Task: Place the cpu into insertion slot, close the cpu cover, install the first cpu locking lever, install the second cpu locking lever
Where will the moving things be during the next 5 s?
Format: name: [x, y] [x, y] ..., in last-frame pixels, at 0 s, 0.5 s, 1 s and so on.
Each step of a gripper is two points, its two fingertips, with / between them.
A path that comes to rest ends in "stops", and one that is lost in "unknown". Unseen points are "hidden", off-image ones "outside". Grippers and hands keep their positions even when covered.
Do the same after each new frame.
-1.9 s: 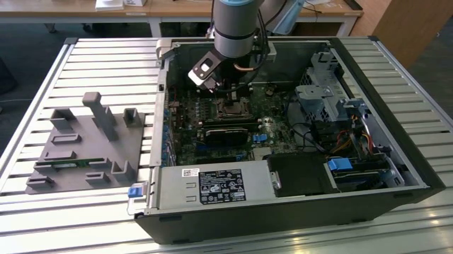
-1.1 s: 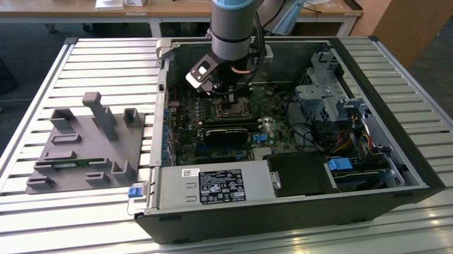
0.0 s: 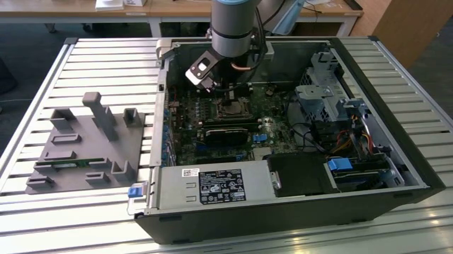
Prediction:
gripper: [226, 105]/[226, 104] [229, 104]/[229, 104] [231, 104]/[231, 104] [233, 104]/[233, 104] [234, 104]/[234, 104] [234, 104]/[234, 103] [234, 102]/[234, 102] [235, 101]/[235, 100] [235, 99]/[235, 99] [235, 98]/[235, 97] [235, 95]/[235, 95]

